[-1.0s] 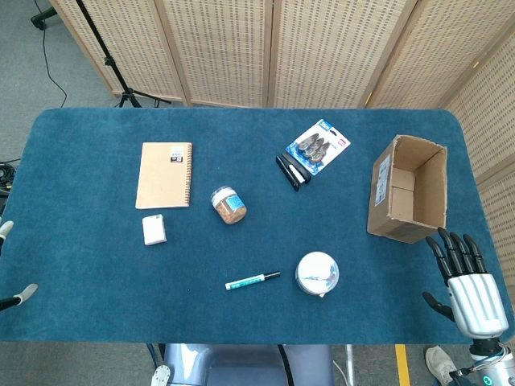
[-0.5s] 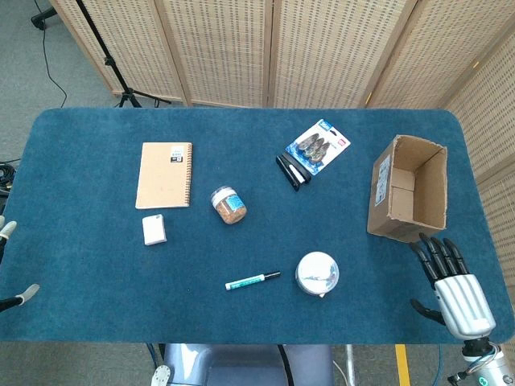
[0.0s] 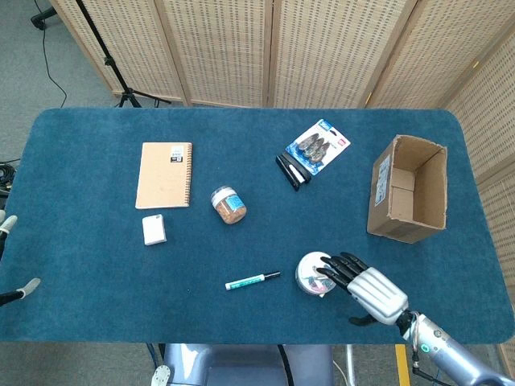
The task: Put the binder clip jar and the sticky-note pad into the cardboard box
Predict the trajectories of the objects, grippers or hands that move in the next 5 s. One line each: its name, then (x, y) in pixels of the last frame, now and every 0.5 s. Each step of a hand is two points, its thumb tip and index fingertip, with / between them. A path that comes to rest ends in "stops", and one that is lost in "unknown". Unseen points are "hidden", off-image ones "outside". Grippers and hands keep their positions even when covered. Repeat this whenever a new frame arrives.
clear binder clip jar: (317, 273) (317, 273) (315, 270) (322, 241) (389, 162) (409, 167) (410, 178) (414, 181) (403, 187) stops
right robot hand: (350, 320)/(317, 269) (324, 297)/(291, 256) (320, 293)/(293, 255) (326, 264)/(306, 223) (385, 186)/(380, 138) (404, 189)/(403, 143) (404, 198)/(403, 154) (409, 202)/(406, 158) (408, 201)/(400, 142) (374, 258)/(342, 209) (354, 289)/(317, 255)

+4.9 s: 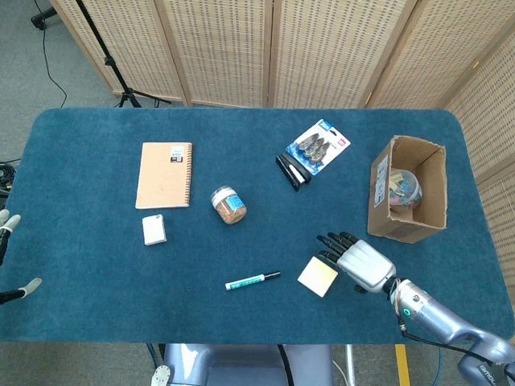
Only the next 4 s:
yellow sticky-note pad: (318, 277) (318, 277) (318, 277) (319, 277) (321, 283) (323, 261) (358, 201) (405, 176) (408, 183)
right robot hand: (356, 288)/(319, 253) (345, 296)/(307, 264) (340, 293)/(305, 266) (334, 291)/(303, 268) (333, 292)/(304, 270) (334, 273)/(309, 244) (366, 218)/(347, 181) (406, 196)/(398, 155) (409, 202)/(402, 162)

